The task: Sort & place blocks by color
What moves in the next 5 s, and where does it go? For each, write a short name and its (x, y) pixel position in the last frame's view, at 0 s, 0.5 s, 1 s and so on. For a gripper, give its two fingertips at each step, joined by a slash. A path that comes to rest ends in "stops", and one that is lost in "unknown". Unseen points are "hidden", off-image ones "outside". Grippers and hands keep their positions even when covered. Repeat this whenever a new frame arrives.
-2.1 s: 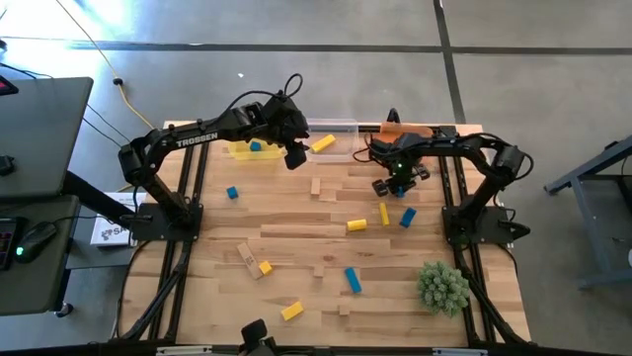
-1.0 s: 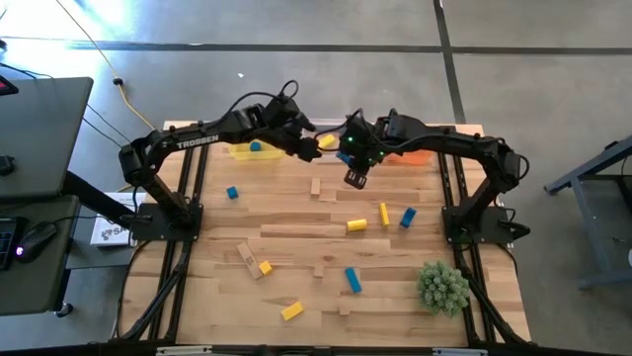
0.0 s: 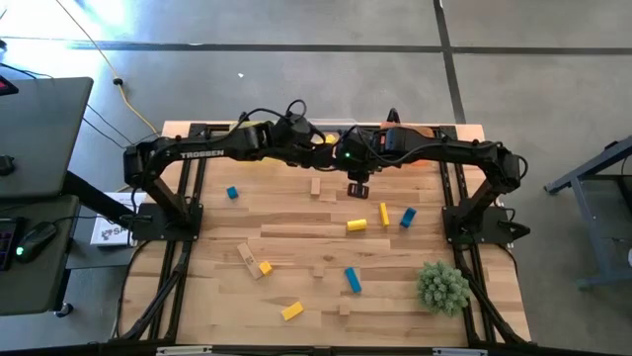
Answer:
robot's left gripper: (329, 161)/(337, 161) (329, 159)/(337, 158) (330, 159)/(336, 158) (333, 157)/(334, 157) (332, 155)/(333, 156) (311, 148)/(312, 148) (280, 130)/(282, 131) (257, 120)/(259, 121) (255, 118)/(258, 120) (254, 117)/(260, 122) (275, 134)/(280, 139)
robot's right gripper: (349, 172)/(350, 167) (342, 171)/(343, 166) (339, 168)/(340, 163) (339, 162)/(340, 157) (340, 163)/(343, 150) (340, 163)/(344, 148) (341, 156)/(349, 144) (343, 152)/(352, 141) (342, 153)/(351, 143) (343, 177)/(351, 166) (358, 202)/(360, 188)

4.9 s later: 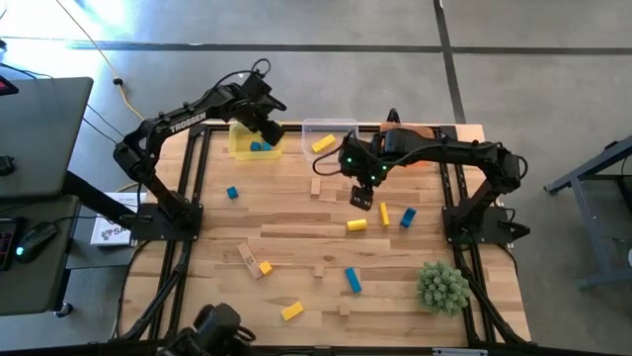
yellow cylinder block: (357, 224) (357, 224) (357, 224) (357, 224) (357, 223) (350, 212) hidden hidden (331, 146) (338, 152) (336, 153)
robot's left gripper: (271, 131)/(276, 135) (280, 142)/(285, 147) (266, 140)/(272, 144) (265, 141)/(271, 146) (264, 138)/(269, 143) (259, 128)/(265, 134) (251, 108)/(258, 115) (255, 102)/(262, 108) stops
robot's right gripper: (355, 198)/(359, 185) (359, 219)/(356, 205) (358, 230)/(353, 217) (357, 233)/(354, 220) (355, 229)/(353, 221) (350, 219)/(350, 214) (326, 183)/(328, 178) (315, 134)/(318, 130) (332, 141)/(336, 138) (336, 149)/(340, 145) (333, 151)/(342, 144)

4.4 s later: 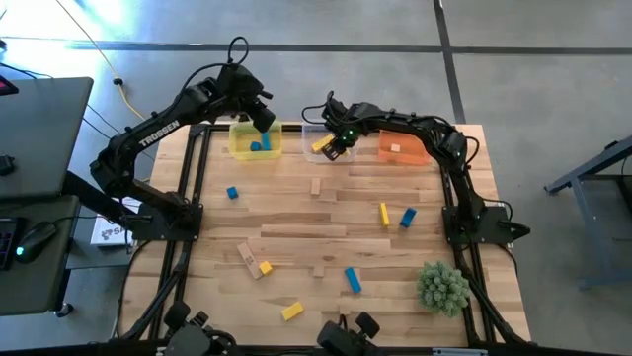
robot's left gripper: (259, 100)/(265, 106) (259, 99)/(265, 105) (256, 97)/(262, 103) (241, 111)/(248, 117) (233, 134)/(239, 138) (231, 163)/(239, 166) (226, 180)/(232, 185) (229, 180)/(237, 186) (228, 187)/(235, 195) stops
robot's right gripper: (337, 149)/(340, 146) (333, 151)/(342, 144) (325, 142)/(334, 135) (320, 130)/(329, 121) (326, 130)/(334, 119) (332, 133)/(337, 121) (330, 133)/(334, 120) (328, 137)/(331, 125) stops

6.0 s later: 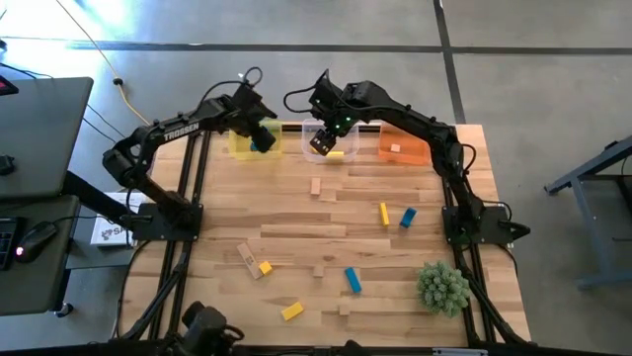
robot's left gripper: (261, 130)/(265, 135) (256, 134)/(261, 138) (255, 134)/(263, 140) (252, 130)/(261, 137) (255, 137)/(263, 146) (249, 154)/(256, 165) (240, 175)/(246, 185) (246, 179)/(250, 191) (250, 184)/(253, 197) stops
robot's right gripper: (322, 142)/(330, 132) (319, 150)/(327, 141) (317, 157)/(325, 147) (314, 166)/(323, 156) (321, 186)/(330, 175) (333, 226)/(341, 214) (334, 259)/(344, 247) (336, 280)/(348, 271) (336, 301)/(350, 294) (334, 311)/(350, 306) (334, 310)/(350, 308)

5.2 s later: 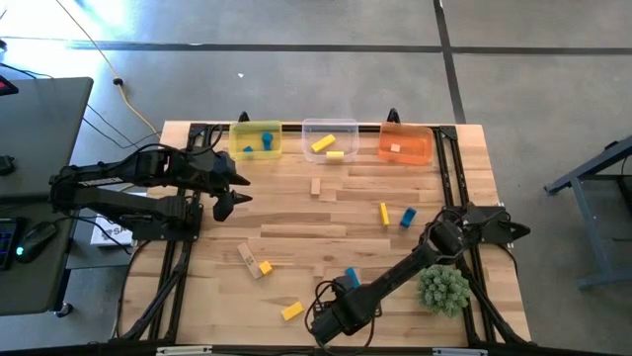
robot's left gripper: (250, 185)/(252, 199) (251, 185)/(252, 199) (254, 185)/(253, 200) (258, 173)/(261, 189) (256, 149)/(263, 164) (250, 139)/(258, 152) (245, 132)/(255, 144) (242, 129)/(253, 140) stops
robot's right gripper: (335, 311)/(351, 310) (338, 306)/(348, 306) (327, 291)/(333, 290) (326, 246)/(332, 243) (326, 193)/(330, 189) (336, 162)/(339, 156) (377, 144)/(382, 140) (396, 143)/(402, 141) (402, 144)/(409, 142) (401, 144)/(412, 140) (390, 157)/(401, 154)

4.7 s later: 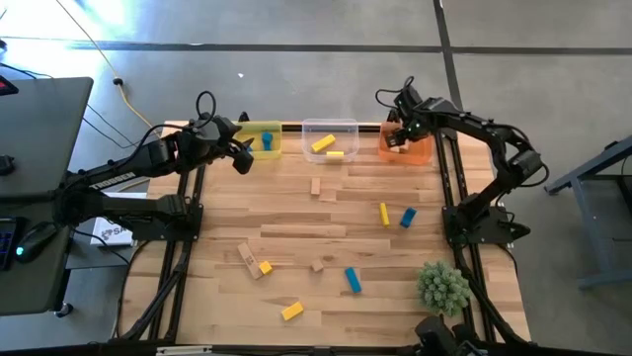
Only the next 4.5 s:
thin yellow block: (383, 214) (383, 214) (383, 214) (384, 214) (384, 214) (375, 208) hidden (332, 108) (330, 116) (333, 137)
robot's left gripper: (243, 128)/(254, 139) (243, 128)/(254, 139) (243, 128)/(254, 139) (243, 128)/(253, 139) (245, 129)/(255, 141) (245, 129)/(254, 142) (244, 123)/(255, 134) (247, 122)/(258, 132) (252, 124)/(264, 132) (255, 127)/(267, 135)
robot's right gripper: (397, 142)/(408, 139) (386, 170)/(398, 166) (381, 193)/(393, 190) (378, 212)/(391, 209) (378, 217)/(385, 216) (366, 212)/(367, 211) (341, 163)/(342, 163) (330, 109)/(331, 108) (327, 116)/(328, 114) (332, 142)/(333, 141)

